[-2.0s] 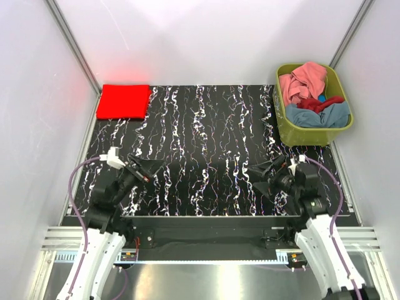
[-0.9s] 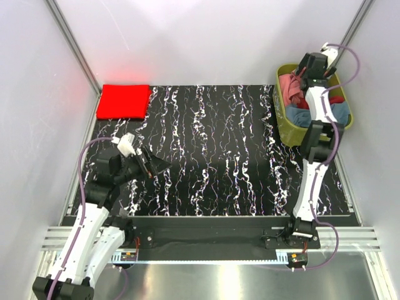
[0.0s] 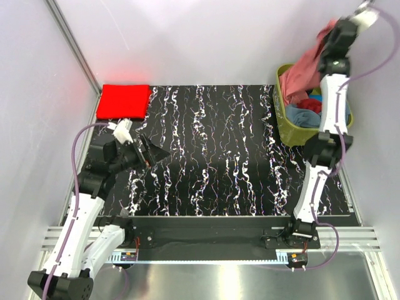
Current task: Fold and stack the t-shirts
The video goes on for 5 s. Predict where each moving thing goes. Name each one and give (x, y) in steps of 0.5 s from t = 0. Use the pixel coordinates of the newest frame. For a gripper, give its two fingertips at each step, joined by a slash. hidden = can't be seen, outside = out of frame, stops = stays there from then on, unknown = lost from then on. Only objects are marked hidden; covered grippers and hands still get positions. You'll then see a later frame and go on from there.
salmon pink t-shirt: (306, 67) (311, 64) (229, 163) (222, 166) (216, 169) (210, 168) stops
robot's left gripper: (155, 158)/(169, 153) (152, 158)/(165, 152) (128, 157)/(144, 151) (162, 187)/(177, 183) (169, 188)/(186, 181) (137, 171)/(153, 161) (144, 190)/(160, 183) (154, 212)/(170, 203) (166, 218)/(177, 211) (174, 214)/(180, 209) (170, 213)/(179, 206)
robot's right gripper: (338, 30)/(338, 30) outside (184, 141)/(192, 145) (236, 170)/(247, 176) (251, 177)/(264, 183) (253, 171)/(266, 178) (269, 167)/(281, 174) (264, 177)/(275, 184) stops

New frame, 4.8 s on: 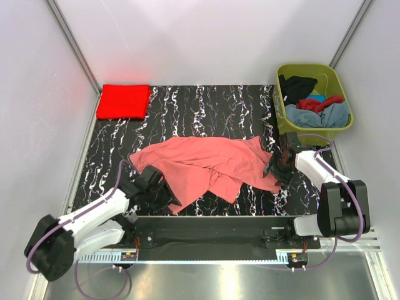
salmon pink t-shirt: (208, 167) (208, 167) (209, 166) (209, 165) (210, 165) (218, 169) (218, 172) (205, 157) (186, 132) (201, 165) (209, 178)
robot's left gripper: (172, 211)/(180, 204) (175, 210)/(177, 208) (153, 178)/(153, 178) (148, 181)/(148, 181) (149, 178)/(149, 178) (137, 158)/(137, 158) (105, 145)/(105, 145) (111, 149)/(111, 149) (89, 123)/(89, 123) (106, 161)/(106, 161) (131, 173)/(131, 173)
robot's right gripper: (264, 177)/(275, 183) (264, 177)/(276, 183) (263, 178)/(277, 186) (262, 177)/(270, 182) (265, 178)/(265, 178) (273, 141)/(273, 141) (275, 132)/(275, 132) (257, 125)/(257, 125) (261, 87)/(261, 87) (262, 147)/(262, 147) (251, 150)/(254, 152)

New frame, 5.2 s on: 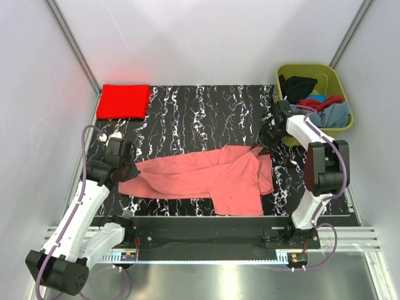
salmon pink t-shirt: (208, 178) (208, 178) (208, 178) (208, 178) (208, 166) (208, 158) stops
robot's left gripper: (134, 172)/(134, 172) (140, 186)/(140, 186) (124, 202)/(138, 186) (144, 178)/(154, 171) (151, 168)/(160, 162) (141, 148)/(152, 141) (138, 182)/(140, 177) (137, 194)/(139, 185) (136, 193)/(137, 184) (135, 189)/(137, 181) (137, 188)/(138, 180)
robot's right gripper: (251, 150)/(259, 154) (257, 166)/(267, 172) (249, 166)/(260, 172) (238, 171)/(247, 173) (235, 156)/(246, 158) (234, 145)/(250, 146) (234, 156)/(250, 158) (237, 164)/(254, 167) stops

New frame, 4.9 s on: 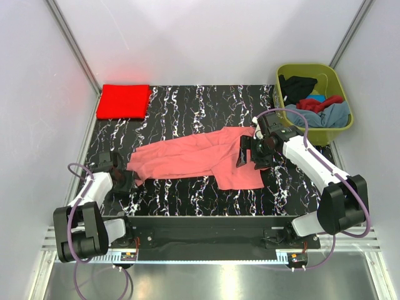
salmon pink t-shirt: (208, 157) (208, 157) (208, 157) (208, 157) (208, 157) (208, 157) (208, 156) (204, 135) (186, 119) (184, 132) (188, 154)
robot's left gripper: (137, 189)/(138, 180) (137, 182)/(137, 182) (133, 171)/(133, 171) (136, 168)/(136, 168) (137, 168)/(137, 168) (136, 167)/(136, 167) (134, 165)/(134, 165) (111, 114)/(111, 114) (63, 80)/(63, 80) outside (89, 98)/(89, 98)
robot's right gripper: (237, 166)/(254, 168) (237, 166)/(254, 169) (252, 174)/(263, 181) (258, 184)/(265, 188) (260, 183)/(266, 187) (258, 183)/(263, 185) (261, 172)/(261, 172) (273, 86)/(273, 86) (320, 60)/(320, 60) outside (290, 82)/(290, 82)

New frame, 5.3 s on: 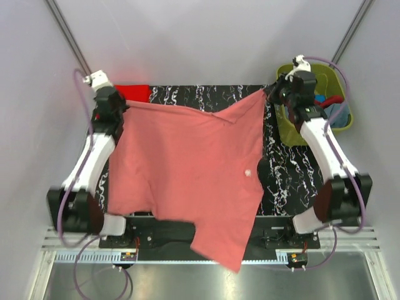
robot's left gripper: (116, 99)/(116, 99) (128, 107)/(128, 107) (131, 118)/(131, 118) (127, 126)/(127, 126) (126, 132)/(126, 132) (124, 133)/(124, 133) (125, 134)/(125, 134) (123, 136)/(124, 135) (119, 134)/(125, 130) (136, 134)/(138, 132) (136, 135)/(138, 133)
robot's right gripper: (266, 90)/(266, 90) (256, 88)/(256, 88) (256, 110)/(256, 110) (255, 124)/(255, 124) (253, 135)/(253, 135) (252, 138)/(252, 138) (251, 148)/(251, 148) (252, 158)/(253, 158) (250, 130)/(259, 133) (250, 127)/(257, 129) (254, 129)/(254, 129)

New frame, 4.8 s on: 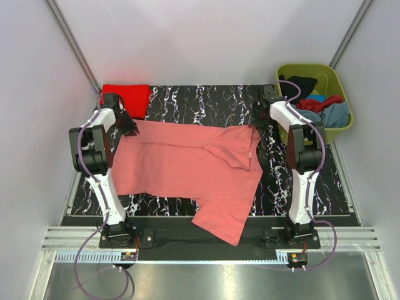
robot's left gripper: (136, 134)/(138, 132) (134, 135)/(136, 134) (139, 136)/(143, 134) (157, 166)/(161, 164) (157, 171)/(161, 169) (157, 171)/(161, 170) (157, 172)/(160, 171) (158, 172)/(161, 171) (158, 170)/(162, 169) (159, 170)/(163, 168) (173, 161)/(180, 158)
robot's right gripper: (250, 127)/(256, 129) (258, 129)/(258, 129) (254, 128)/(265, 132) (231, 164)/(243, 165) (235, 165)/(246, 165) (232, 129)/(243, 129) (229, 142)/(239, 146) (232, 148)/(239, 155) (230, 151)/(237, 158) (229, 151)/(232, 154) (228, 140)/(228, 140)

